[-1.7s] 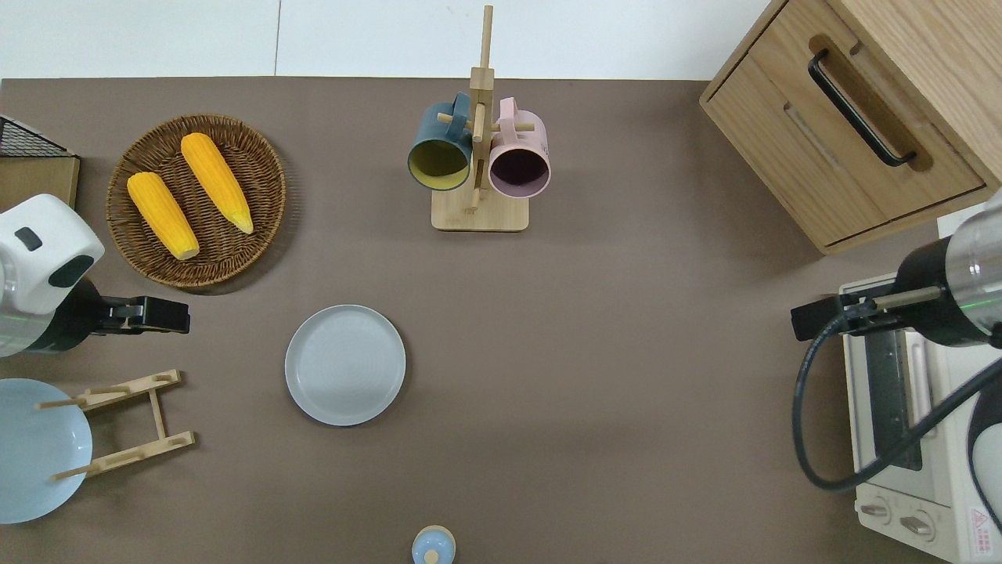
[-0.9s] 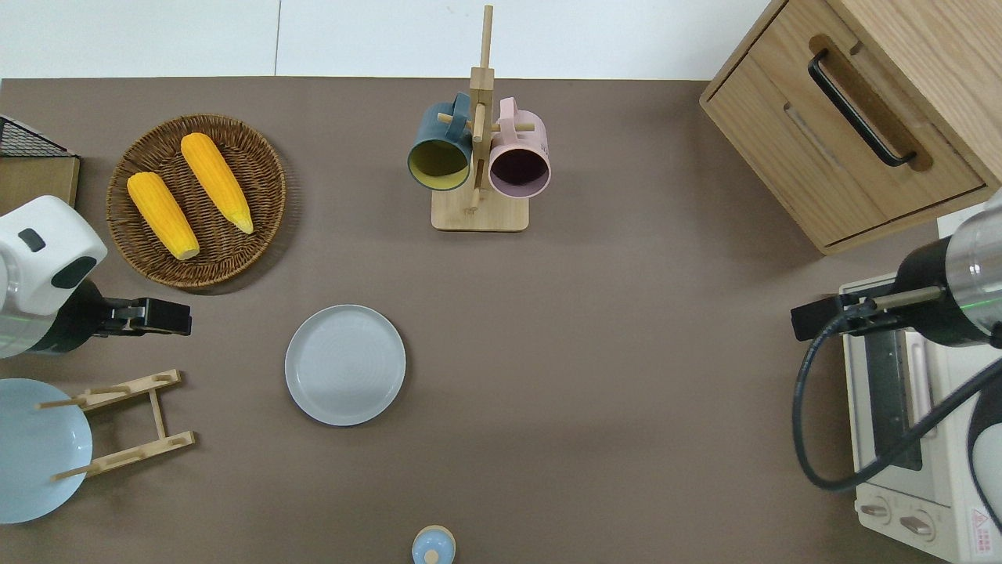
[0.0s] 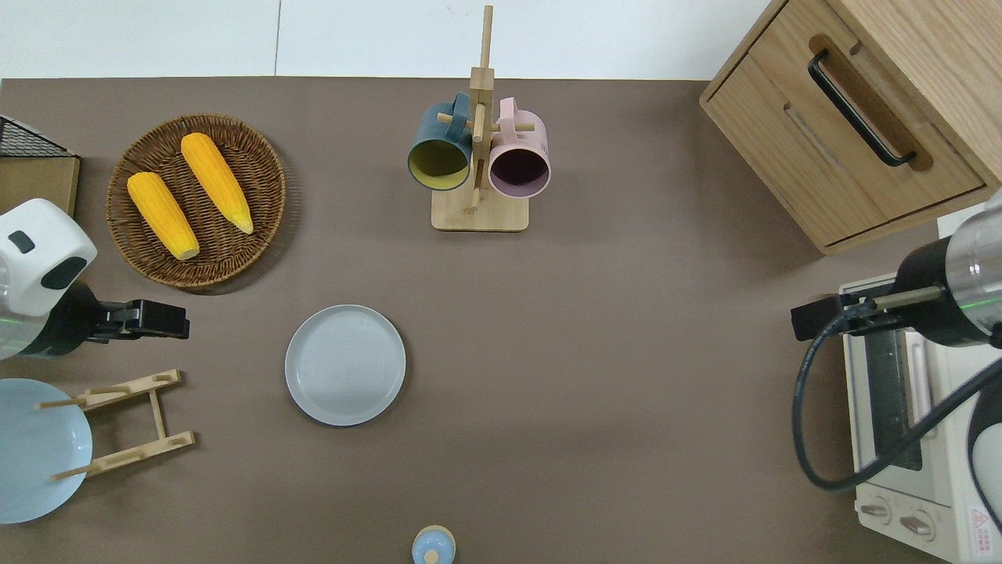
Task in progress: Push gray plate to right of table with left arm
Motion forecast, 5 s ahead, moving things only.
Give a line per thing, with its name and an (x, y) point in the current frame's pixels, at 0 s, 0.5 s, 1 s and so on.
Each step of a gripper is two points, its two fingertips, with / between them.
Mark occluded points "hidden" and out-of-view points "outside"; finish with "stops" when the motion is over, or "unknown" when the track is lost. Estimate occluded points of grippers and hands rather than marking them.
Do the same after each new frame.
robot's left gripper: (185, 330)/(110, 335) (192, 335)/(119, 341) (209, 336)/(141, 343) (233, 341)/(169, 350) (261, 349)/(199, 360) (271, 357)/(212, 368) (286, 367)/(229, 378) (308, 372)/(253, 384) (313, 374)/(260, 385) (308, 376)/(274, 384) (294, 378)/(291, 379)

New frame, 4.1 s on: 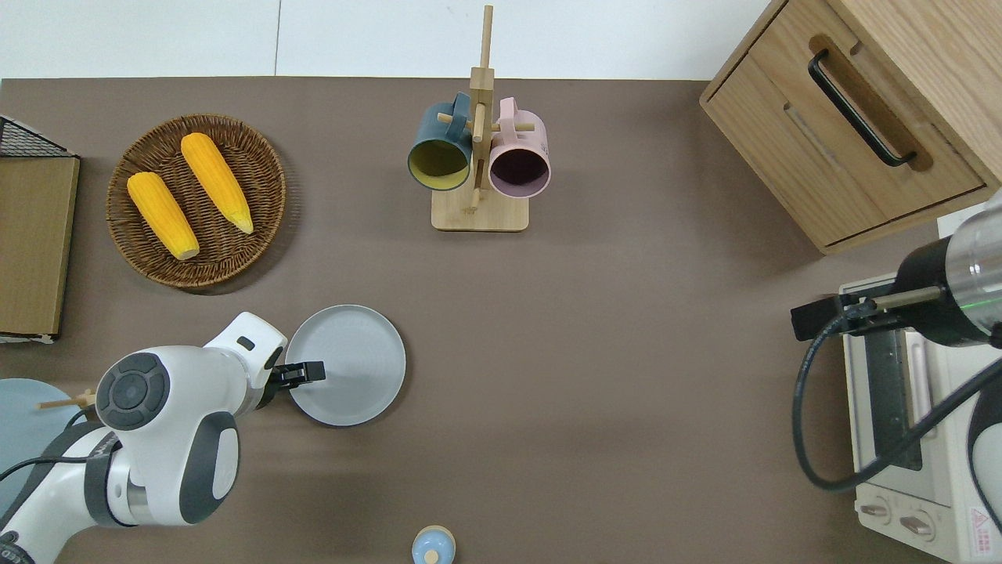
gray plate: (344, 365) (354, 364) (363, 364) (383, 365) (441, 368) (491, 362) (541, 351) (585, 344) (613, 346) (643, 348) (661, 347)
robot's left gripper: (314, 374)/(260, 385) (301, 378)/(283, 382) (294, 378)/(292, 379) (331, 382)/(329, 383) (393, 389)/(392, 389) (441, 387)/(439, 388) (496, 376)/(495, 377) (543, 374)/(541, 374) (567, 376)/(566, 377) (598, 378)/(596, 379) (615, 377)/(614, 378)

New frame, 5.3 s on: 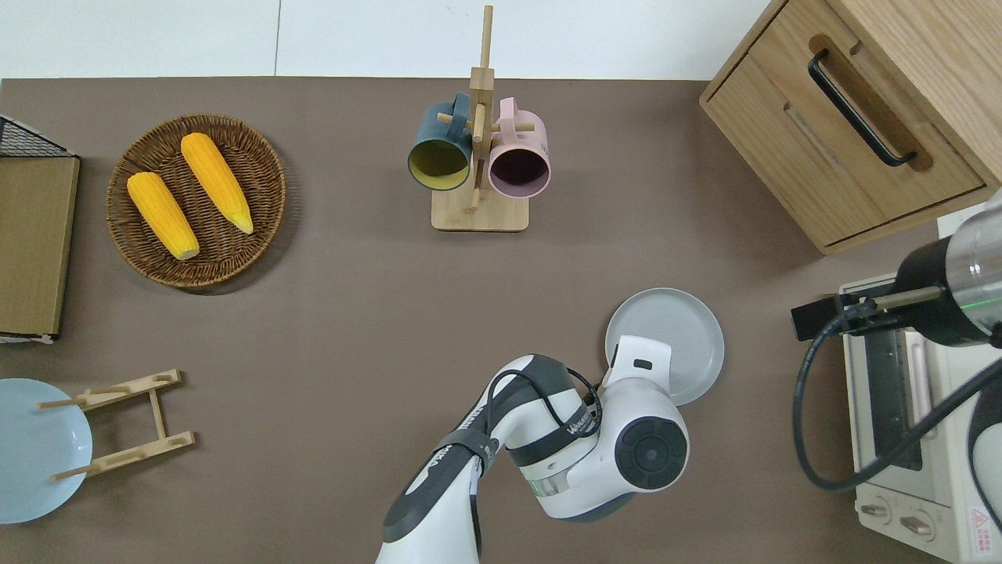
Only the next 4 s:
robot's left gripper: (619, 373)/(611, 378) (619, 340)/(578, 369) (583, 335)/(534, 365) (527, 335)/(468, 358) (414, 310)/(341, 333) (297, 307)/(212, 326) (177, 312)/(90, 322) (106, 327)/(23, 332) (191, 344)/(110, 343)

